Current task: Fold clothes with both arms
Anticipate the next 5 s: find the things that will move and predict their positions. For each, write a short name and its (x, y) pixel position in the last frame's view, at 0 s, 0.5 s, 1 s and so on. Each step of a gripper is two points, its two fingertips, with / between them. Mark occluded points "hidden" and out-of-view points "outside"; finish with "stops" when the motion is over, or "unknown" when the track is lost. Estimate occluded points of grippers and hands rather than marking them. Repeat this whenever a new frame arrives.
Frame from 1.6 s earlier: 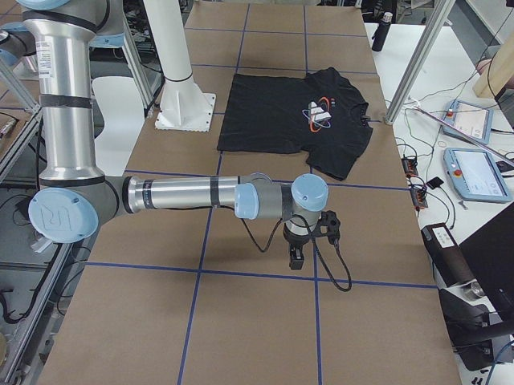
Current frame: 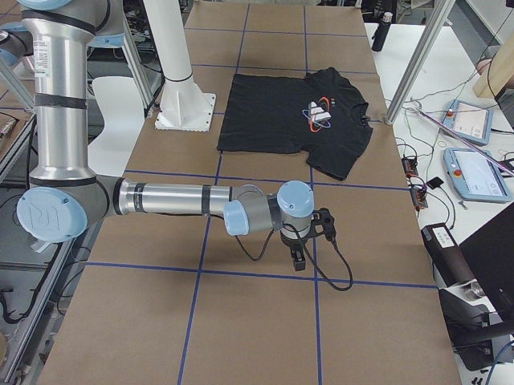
robot's left gripper: outside outside/(297, 0) outside/(297, 1) outside/(298, 0) outside outside outside outside outside outside (312, 6)/(307, 12)
robot's right gripper: (293, 234)/(301, 260) (331, 206)/(336, 228) (351, 170)/(351, 189) (349, 165)/(347, 182) (344, 172)/(343, 182) (344, 177)/(343, 178) (344, 161)/(344, 161) (335, 131)/(335, 131) (338, 122)/(338, 122) stops

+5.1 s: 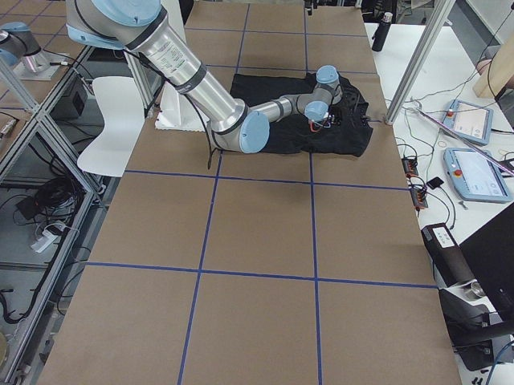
robot's left gripper: (314, 10)/(309, 16) (315, 35)/(312, 40) (323, 50)/(321, 56) (327, 60)/(327, 64) (328, 64)/(328, 68) (329, 66)/(329, 69) (330, 67)/(329, 70) (329, 67)/(329, 70) (329, 68)/(329, 69) (327, 64)/(327, 64) (325, 72)/(325, 72)
robot's right gripper: (339, 121)/(339, 124) (332, 108)/(327, 124) (317, 111)/(312, 128) (310, 114)/(305, 132) (310, 116)/(305, 133) (309, 117)/(304, 135) stops

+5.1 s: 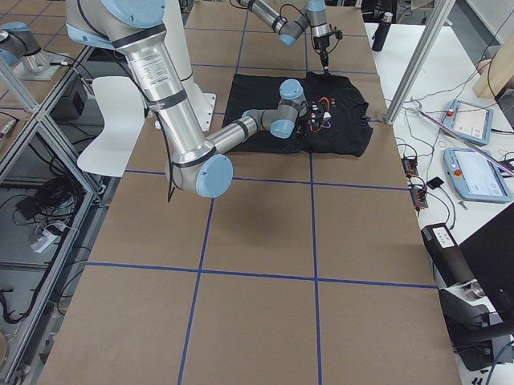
robot's left gripper: (325, 75)/(325, 75) (337, 85)/(337, 85) (337, 89)/(337, 89) (330, 81)/(332, 84) (312, 68)/(313, 69) (304, 61)/(306, 62) stops
robot's right gripper: (309, 120)/(304, 137) (309, 121)/(304, 138) (309, 122)/(304, 139) (309, 116)/(303, 133) (282, 115)/(272, 130) (242, 135)/(231, 146) (224, 137)/(213, 147) (222, 141)/(212, 150) (223, 142)/(215, 150) (223, 144)/(217, 149) (222, 146)/(222, 146)

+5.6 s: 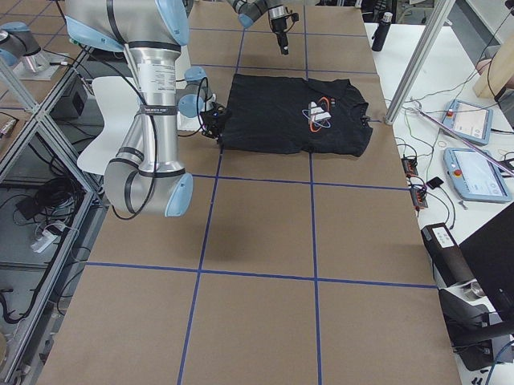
black printed T-shirt: (297, 115) (296, 116) (296, 116) (294, 117) (293, 118) (292, 118) (292, 117) (289, 116) (285, 115) (284, 115) (294, 115)
robot's left gripper: (284, 55)/(287, 56) (261, 59)/(265, 61) (246, 63)/(252, 66) (238, 71)/(243, 76) (231, 74)/(235, 80) (228, 77)/(230, 80) (229, 78)/(229, 78) (227, 71)/(227, 71) (217, 66)/(217, 66) (223, 63)/(223, 63) (256, 53)/(256, 53)
robot's right gripper: (220, 142)/(220, 142) (218, 144)/(218, 144) (216, 145)/(216, 145) (214, 147)/(214, 147) (214, 146)/(213, 146) (214, 146)/(214, 146) (214, 146)/(214, 146) (213, 145)/(213, 145) (206, 141)/(206, 141) (215, 136)/(215, 137) (249, 128)/(249, 128)

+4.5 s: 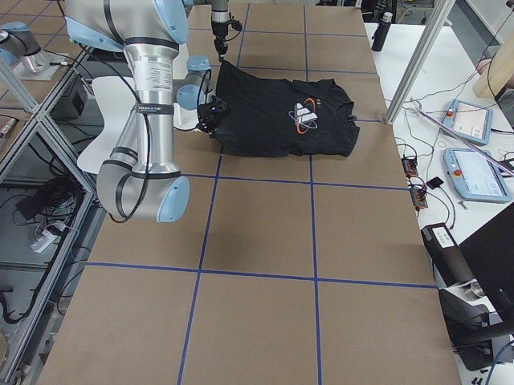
black printed T-shirt: (284, 115) (294, 115) (305, 115) (312, 114) (315, 114) stops
robot's left gripper: (223, 62)/(223, 62) (256, 52)/(256, 52) (287, 48)/(287, 48) (312, 53)/(312, 53) (322, 58)/(322, 58) (329, 64)/(329, 64) (332, 65)/(332, 65) (338, 57)/(341, 58) (340, 55)/(343, 55) stops
robot's right gripper: (216, 136)/(216, 136) (250, 128)/(250, 128) (283, 140)/(283, 140) (315, 143)/(315, 143) (338, 145)/(338, 145) (341, 151)/(341, 151) (343, 150)/(342, 151) (341, 134)/(334, 142) (314, 133)/(302, 143) (297, 138)/(284, 148) (286, 145)/(273, 154)

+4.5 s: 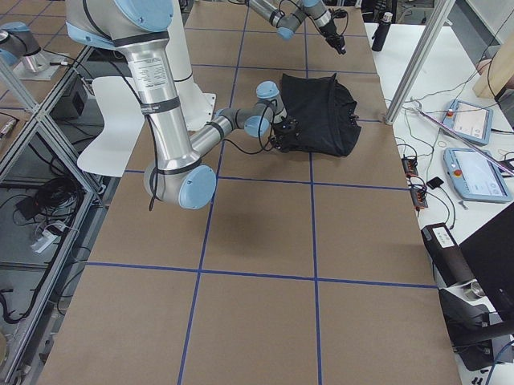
black printed T-shirt: (318, 115) (318, 115) (318, 115) (318, 115) (318, 115) (318, 115) (318, 115) (318, 115) (318, 115) (318, 115) (294, 123)
robot's right gripper: (297, 138)/(284, 148) (286, 144)/(273, 154) (283, 143)/(272, 152) (279, 145)/(278, 146) (277, 143)/(277, 143) (280, 145)/(278, 146) (287, 142)/(275, 150) (286, 146)/(279, 151) (283, 148)/(283, 148) (282, 144)/(281, 144) (245, 140)/(244, 141)

